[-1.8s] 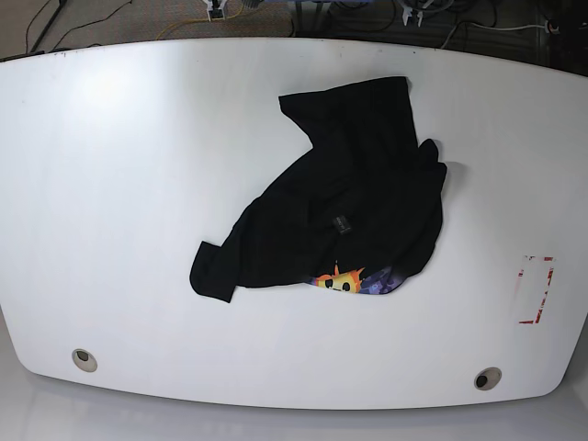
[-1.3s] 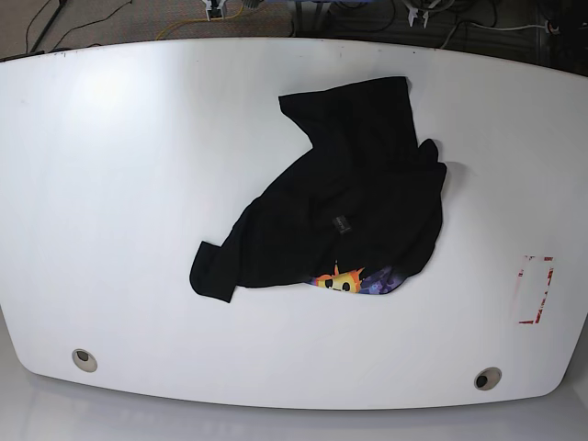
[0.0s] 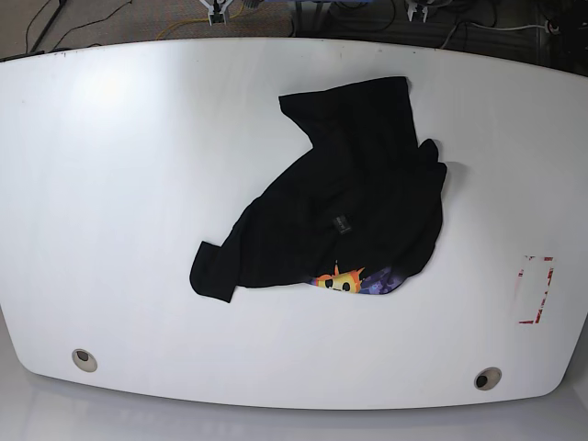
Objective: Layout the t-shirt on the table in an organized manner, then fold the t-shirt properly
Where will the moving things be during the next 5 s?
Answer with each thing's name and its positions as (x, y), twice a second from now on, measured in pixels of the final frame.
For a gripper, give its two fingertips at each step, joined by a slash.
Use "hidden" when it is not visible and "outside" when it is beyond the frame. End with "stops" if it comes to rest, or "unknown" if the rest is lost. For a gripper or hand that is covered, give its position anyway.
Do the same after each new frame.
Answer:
robot's left gripper: outside outside outside outside outside outside (512, 9)/(498, 8) (504, 47)/(491, 46) (470, 59)/(446, 55) (432, 73)/(407, 64) (425, 82)/(399, 72)
robot's right gripper: outside outside outside outside outside outside outside (201, 39)/(185, 40) (205, 108)/(185, 109) (258, 155)/(210, 163) (305, 196)/(258, 211)

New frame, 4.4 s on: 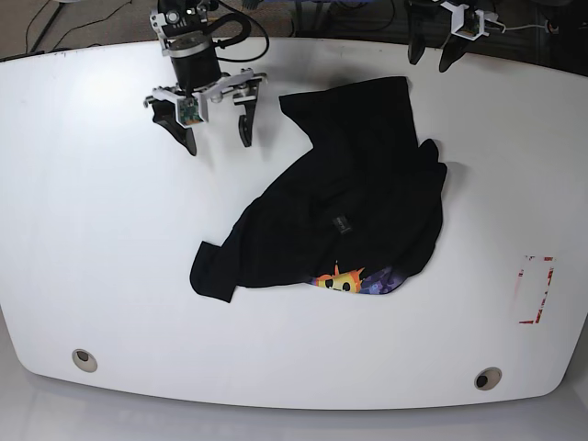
robot's left gripper: (440, 72)/(415, 64) (425, 80)/(400, 71) (427, 83)/(401, 74) (427, 83)/(402, 74) (427, 83)/(401, 74) (427, 83)/(401, 73) (425, 85)/(400, 77) (419, 105)/(394, 99) (429, 114)/(405, 110) (420, 108)/(397, 106) (422, 104)/(400, 103)
robot's right gripper: (247, 146)/(200, 153) (294, 189)/(247, 202) (305, 202)/(262, 216) (314, 203)/(273, 218) (312, 208)/(272, 223) (294, 217)/(291, 218) (296, 226)/(294, 227) (296, 230)/(293, 231) (294, 226)/(292, 227) stops

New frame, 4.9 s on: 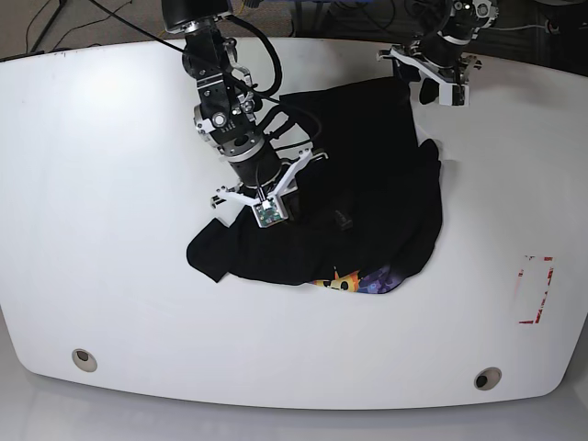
black t-shirt: (341, 199) (341, 199) (340, 199) (340, 199) (339, 198) (344, 189) (342, 184) (349, 191) (384, 234) (380, 334) (358, 373)
robot's left gripper: (423, 106)/(401, 105) (418, 97)/(397, 96) (399, 101)/(378, 99) (383, 108)/(377, 108) (380, 111)/(380, 111) (422, 122)/(421, 122) (477, 152)/(476, 152) (511, 194)/(510, 194) (541, 269)/(540, 269) outside outside
robot's right gripper: (294, 224)/(292, 225) (294, 224)/(292, 225) (294, 224)/(291, 225) (294, 224)/(291, 225) (293, 220)/(290, 221) (284, 214)/(282, 215) (221, 240)/(218, 240) (193, 302)/(191, 302) (184, 361)/(181, 361) (157, 425)/(154, 425) outside

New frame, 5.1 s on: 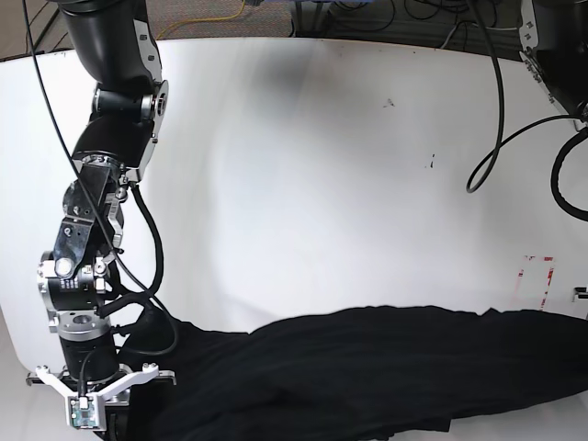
black t-shirt: (353, 377) (367, 344) (358, 325) (348, 307) (338, 289) (336, 230) (336, 201) (339, 185) (342, 177) (342, 173) (342, 172)
robot's left gripper: outside outside outside outside (578, 295)/(577, 295) (556, 206)/(555, 206) (555, 165)/(555, 165) (557, 140)/(556, 140) (561, 132)/(560, 132) (575, 137)/(545, 129) (578, 160)/(548, 152)
robot's right gripper: outside (111, 409)/(108, 409) (102, 439)/(99, 439) (102, 432)/(99, 432) (105, 318)/(103, 318) (130, 217)/(128, 217) (149, 155)/(147, 155) (162, 127)/(150, 128) (174, 116)/(140, 119) (181, 89)/(147, 92) (171, 99)/(136, 100)

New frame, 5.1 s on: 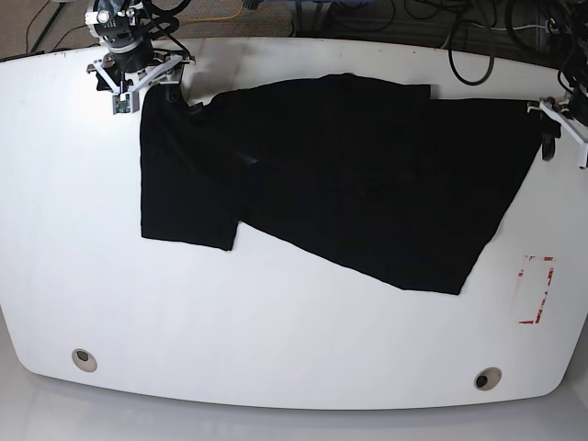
robot's left gripper: (578, 174)/(547, 167) (565, 206)/(533, 196) (542, 237)/(509, 228) (539, 246)/(506, 238) (539, 244)/(508, 238) (542, 250)/(512, 247) (538, 260)/(511, 262) (513, 274)/(487, 276) (483, 278)/(460, 282) (467, 286)/(442, 290) (457, 284)/(447, 285)
robot's right gripper: (172, 103)/(137, 103) (166, 112)/(130, 111) (162, 163)/(126, 160) (159, 161)/(126, 158) (166, 153)/(133, 150) (191, 159)/(158, 157) (176, 160)/(174, 160) (176, 160)/(174, 160) (176, 160)/(174, 160) (179, 160)/(176, 160) (183, 161)/(180, 161)

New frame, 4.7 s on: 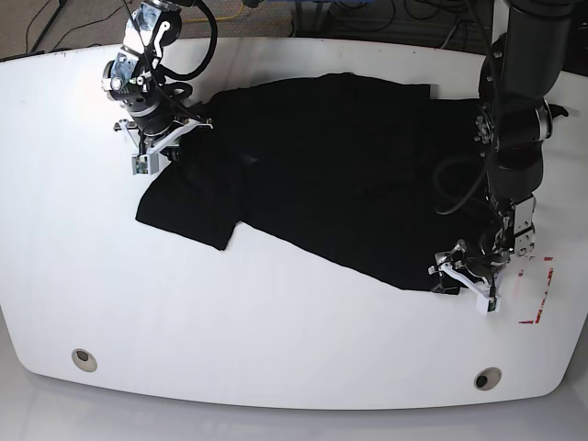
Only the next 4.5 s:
black t-shirt: (345, 172) (348, 172) (349, 170) (355, 159) (360, 154) (343, 219) (321, 300) (299, 381) (299, 403) (296, 388)
robot's left gripper: (462, 286)/(438, 290) (452, 282)/(451, 282) (448, 277)/(447, 277) (492, 263)/(491, 263) (517, 262)/(516, 262) (486, 297)/(484, 296) (521, 407)/(520, 407) outside outside outside
robot's right gripper: (181, 161)/(179, 161) (190, 163)/(188, 163) (189, 165)/(186, 165) (180, 173)/(178, 173) (177, 171)/(174, 171) (159, 210)/(157, 210) (101, 311)/(98, 312) (57, 429)/(53, 429) outside (28, 427)/(25, 428)

